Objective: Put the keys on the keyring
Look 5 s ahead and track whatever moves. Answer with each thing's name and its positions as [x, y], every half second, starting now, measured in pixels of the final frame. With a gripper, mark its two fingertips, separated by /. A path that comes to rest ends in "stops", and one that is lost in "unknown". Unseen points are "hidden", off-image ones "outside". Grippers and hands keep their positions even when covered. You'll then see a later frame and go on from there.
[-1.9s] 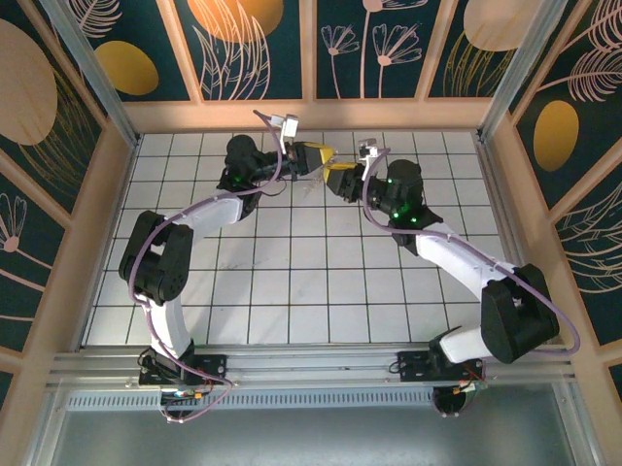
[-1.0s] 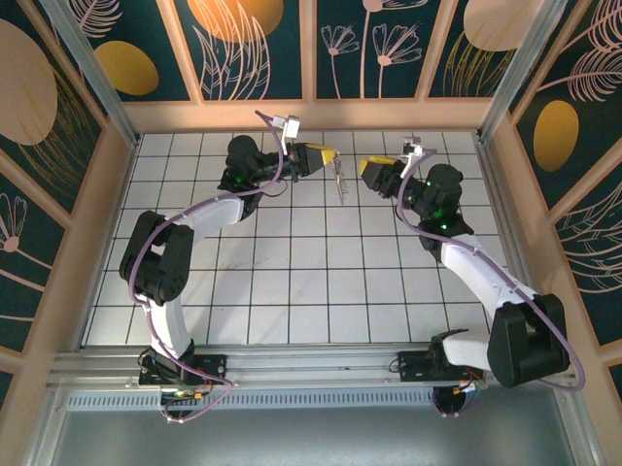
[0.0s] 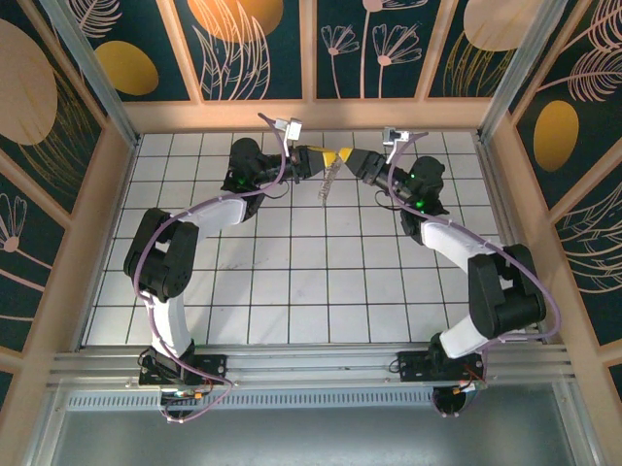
metal key organizer with rings: [328, 182] [336, 185] [337, 182] [333, 180] [336, 164] [328, 179] [326, 186] stops
small silver key: [336, 164] [337, 165] [337, 167] [339, 169] [344, 156] [333, 166] [327, 170] [325, 170] [325, 171] [327, 173] [330, 176]
robot's left gripper: [335, 155]/[335, 155] [336, 155]/[336, 155] [336, 155]/[336, 155] [333, 151]/[335, 154] [319, 139]/[322, 142] [322, 146]/[324, 150] [323, 155]/[325, 158] [318, 156]/[320, 159] [318, 156]/[320, 159] [323, 158]/[324, 161] [323, 160]/[323, 160]
robot's right gripper: [342, 150]/[345, 151] [340, 151]/[342, 151] [340, 156]/[340, 156] [343, 150]/[343, 150] [344, 136]/[344, 136] [336, 156]/[336, 156] [327, 161]/[327, 161] stops

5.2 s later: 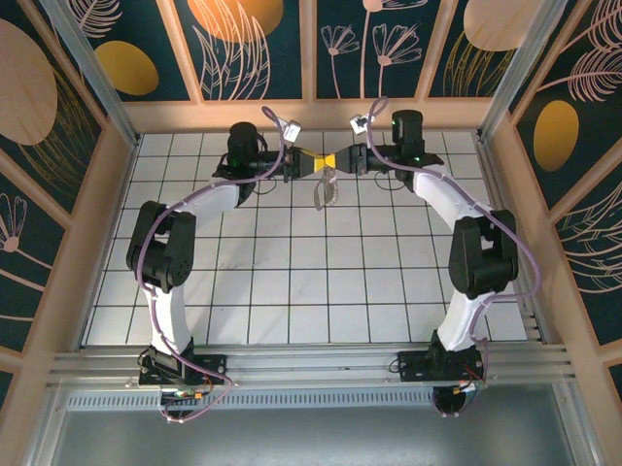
robot's left gripper: [325, 162]/[325, 162] [326, 160]/[326, 160] [333, 162]/[333, 162] [337, 165]/[337, 165] [337, 164]/[337, 164] [337, 162]/[337, 162] [336, 162]/[336, 162] [335, 162]/[335, 162] [327, 159]/[327, 159] stops
robot's right gripper: [327, 160]/[329, 159] [351, 173]/[358, 170] [341, 191]/[351, 184] [335, 184]/[345, 175] [337, 181]/[338, 181] [333, 182]/[333, 182] [328, 182]/[329, 181] [354, 186]/[362, 180] [355, 162]/[361, 160] [344, 152]/[348, 151] [335, 154]/[339, 153]

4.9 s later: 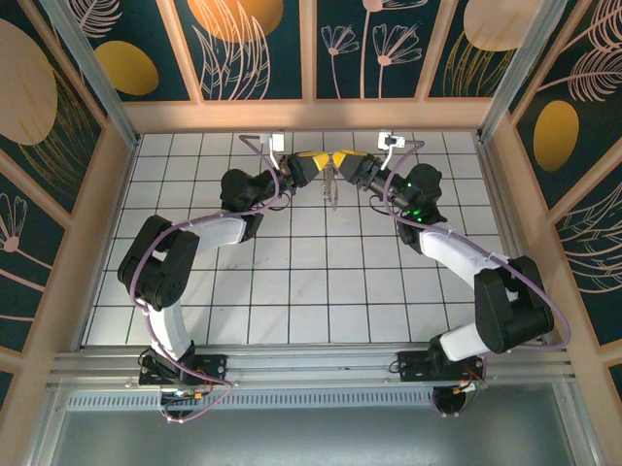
metal key organizer with rings: [330, 184] [338, 183] [328, 186] [321, 187] [331, 184] [339, 184] [341, 186] [332, 194] [333, 195] stops
small silver key: [332, 170] [335, 171] [331, 173] [329, 176] [338, 169] [340, 168] [338, 171] [335, 170] [334, 169] [337, 174] [341, 180]
robot's left gripper: [327, 156]/[327, 156] [327, 157]/[327, 157] [328, 156]/[328, 156] [328, 156]/[328, 156] [329, 147]/[331, 152] [326, 154]/[328, 160] [329, 163]/[331, 167] [334, 161]/[335, 167] [334, 164]/[334, 166] stops
robot's right gripper: [336, 154]/[340, 153] [335, 155]/[337, 154] [334, 153]/[335, 153] [335, 153]/[335, 153] [345, 146]/[345, 146] [342, 155]/[342, 155] [340, 158]/[340, 157] [335, 161]/[335, 161] [335, 161]/[335, 161] [339, 160]/[343, 157] [361, 184]/[370, 181]

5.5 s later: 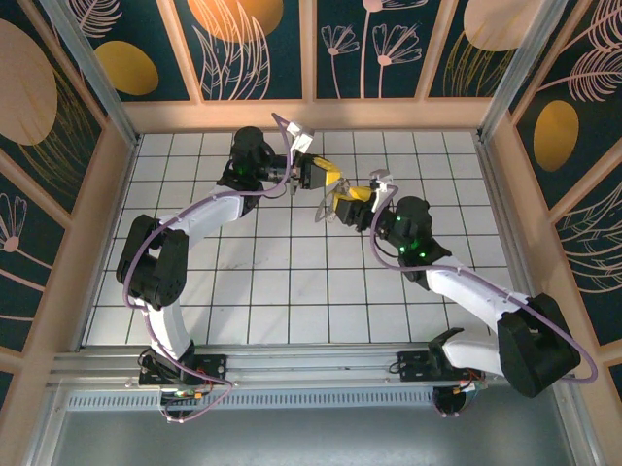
robot's right gripper: [337, 196]/[351, 190] [342, 188]/[357, 182] [348, 185]/[365, 179] [344, 197]/[363, 190] [351, 195]/[372, 188] [344, 197]/[364, 188] [345, 196]/[358, 189] [341, 200]/[360, 190] [338, 202]/[357, 192] [337, 206]/[358, 193] [336, 209]/[357, 196]

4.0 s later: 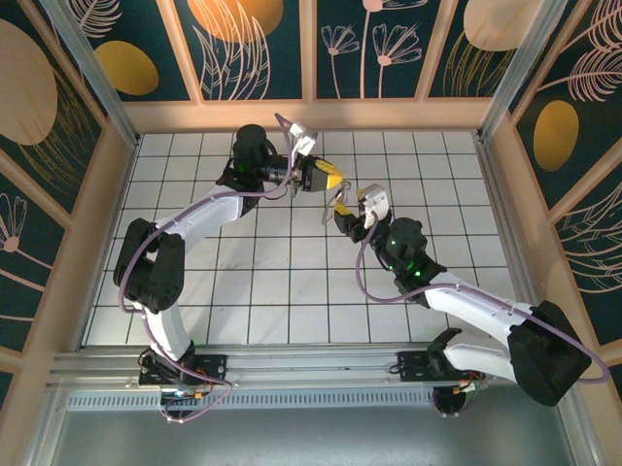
metal key organizer with rings: [333, 202] [336, 203] [339, 204] [341, 205] [341, 206] [338, 204] [339, 205] [342, 205] stops
robot's right gripper: [338, 202]/[357, 192] [337, 206]/[358, 193] [337, 209]/[358, 196] [349, 205]/[371, 194] [351, 215]/[372, 204] [344, 203]/[365, 192] [343, 193]/[358, 185] [350, 191]/[350, 191] [354, 189]/[354, 189] [351, 185]/[351, 185] [356, 183]/[356, 183]

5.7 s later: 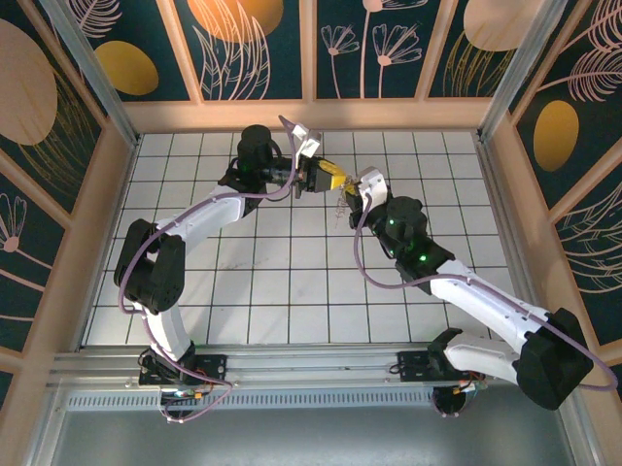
metal key organizer with rings: [343, 204] [346, 206] [339, 205] [346, 202] [347, 203] [336, 196] [325, 190] [317, 187] [320, 200] [323, 212] [326, 222]
robot's left gripper: [345, 178]/[345, 178] [346, 177]/[346, 177] [345, 176]/[345, 176] [345, 176]/[345, 176] [346, 172]/[346, 174] [323, 156]/[328, 164] [291, 147]/[299, 154] [283, 142]/[292, 149] [283, 149]/[293, 157] stops
robot's right gripper: [349, 185]/[349, 185] [357, 184]/[357, 184] [350, 188]/[350, 188] [354, 185]/[354, 185] [356, 181]/[356, 181] [362, 179]/[362, 179] [349, 174]/[349, 174] [333, 184]/[333, 184] [342, 231]/[342, 231] [342, 249]/[343, 249] [336, 239]/[366, 232]

